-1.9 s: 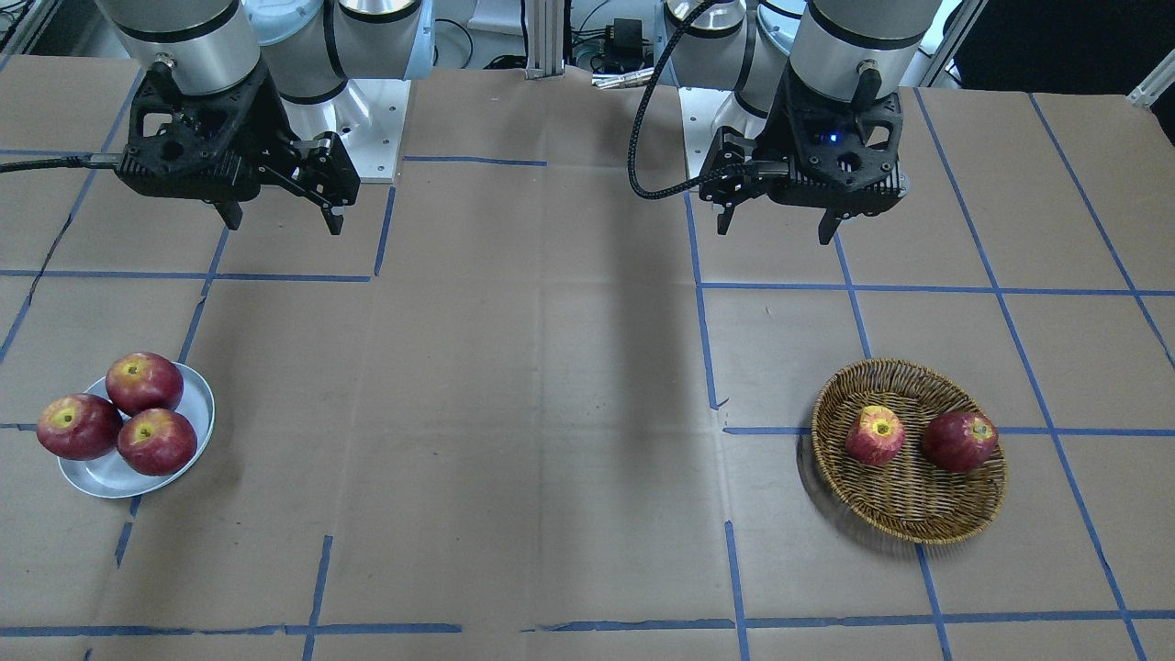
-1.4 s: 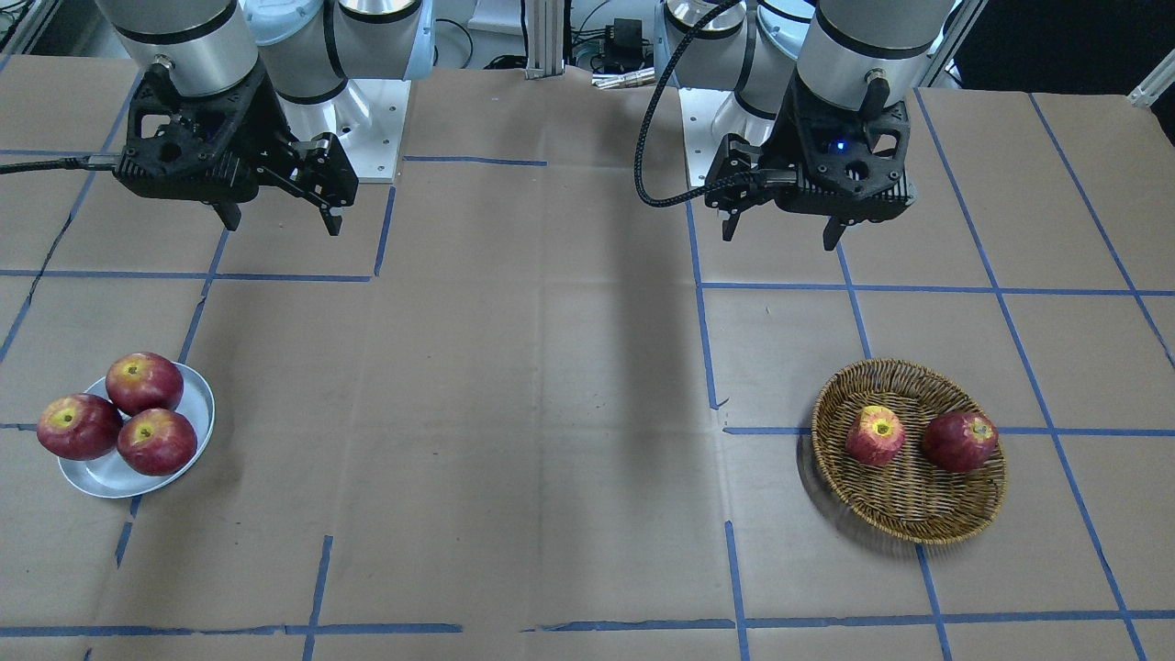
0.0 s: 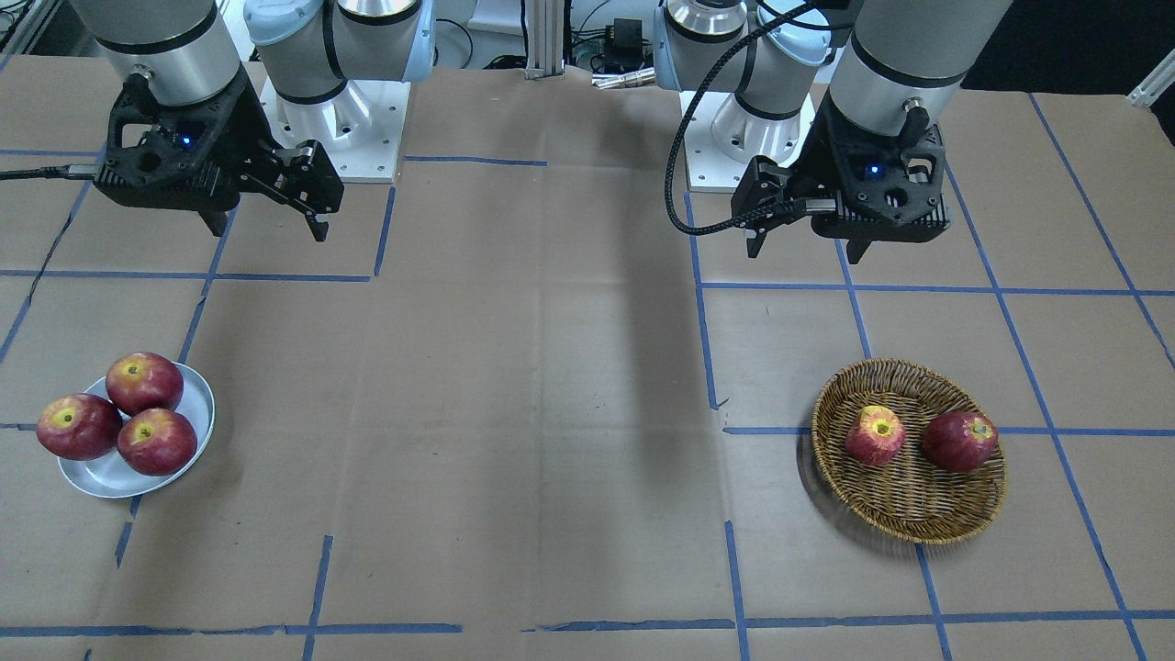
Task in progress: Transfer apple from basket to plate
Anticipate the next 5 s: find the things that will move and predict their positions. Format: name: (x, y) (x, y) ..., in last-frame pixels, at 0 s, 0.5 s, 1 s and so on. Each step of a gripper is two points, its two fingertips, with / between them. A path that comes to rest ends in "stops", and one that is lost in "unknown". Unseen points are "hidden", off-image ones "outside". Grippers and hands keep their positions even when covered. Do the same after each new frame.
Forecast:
red-yellow apple: (876, 435) (876, 435) (876, 435) (876, 435) (876, 435) (875, 437) (874, 438) (804, 439) (700, 440) (597, 440) (553, 439)
robot's left gripper: (844, 263)/(753, 255) (881, 329)/(796, 312) (911, 407)/(834, 382) (921, 435)/(852, 409) (916, 451)/(850, 427) (904, 449)/(841, 426) (891, 445)/(846, 430) (876, 440)/(838, 431) (739, 420)/(700, 413) (620, 423)/(583, 418) (552, 459)/(516, 454)

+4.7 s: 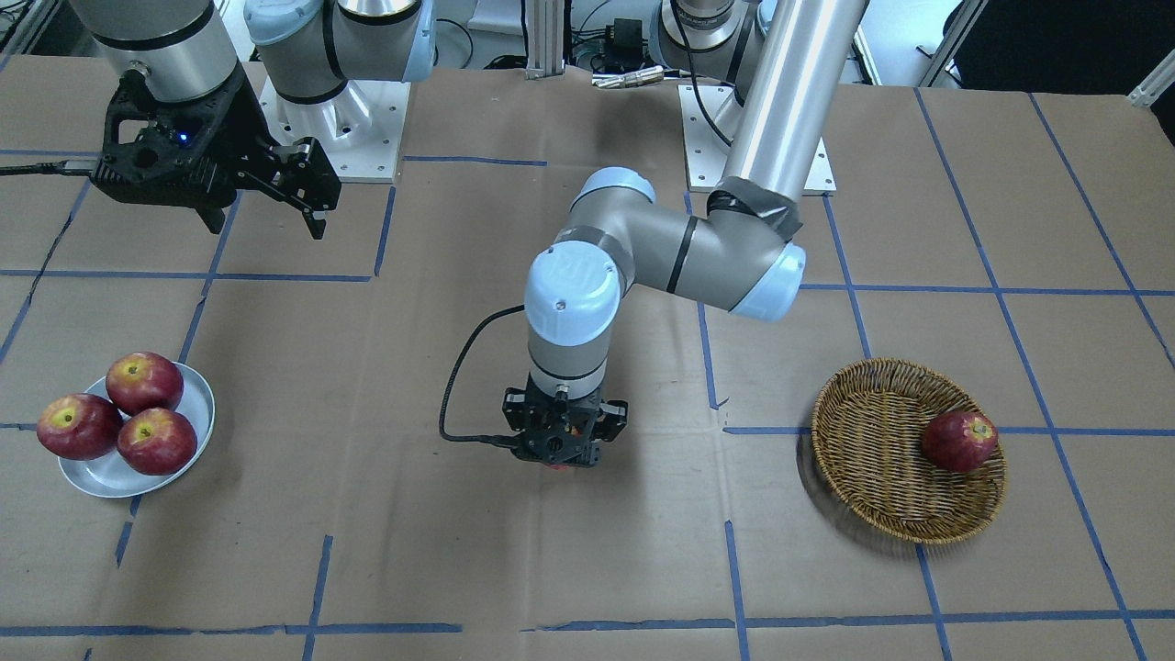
red-yellow apple: (562, 441) (548, 438) (535, 435) (529, 433) (529, 433) (529, 433) (529, 433) (529, 433) (529, 433) hidden hidden
robot's left gripper: (591, 440)/(554, 436) (544, 456)/(508, 450) (550, 439)/(515, 433) (563, 435)/(511, 427) (590, 397)/(520, 388) (733, 290)/(651, 281) (849, 195)/(763, 189) (850, 175)/(765, 169) (844, 180)/(760, 174) (833, 183)/(749, 174) (831, 180)/(746, 172)
robot's right gripper: (318, 232)/(225, 227) (318, 232)/(226, 226) (323, 231)/(231, 226) (331, 236)/(240, 232) (331, 237)/(241, 233) (333, 239)/(243, 235) (379, 258)/(288, 252) (502, 333)/(414, 329) (547, 392)/(467, 391) (560, 427)/(489, 429) (561, 436)/(494, 438)

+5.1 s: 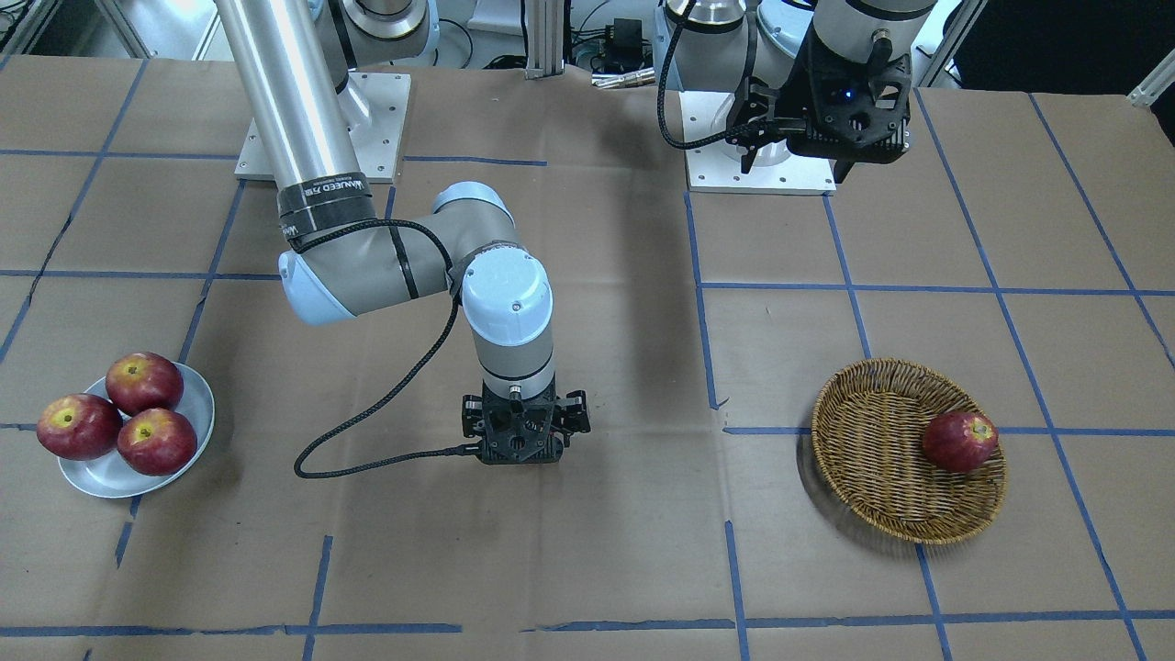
red-yellow apple: hidden hidden (501, 417) (413, 411) (244, 401) (85, 391) (86, 394) (86, 397) (85, 401) (94, 400) (105, 397)
robot's right gripper: (562, 437)/(496, 439) (554, 444)/(506, 445) (545, 441)/(509, 442) (466, 412)/(422, 411) (238, 406)/(188, 407) (111, 395)/(64, 400) (127, 401)/(83, 407) (125, 408)/(84, 413) (121, 409)/(80, 413) (130, 410)/(70, 418) (105, 382)/(16, 393)

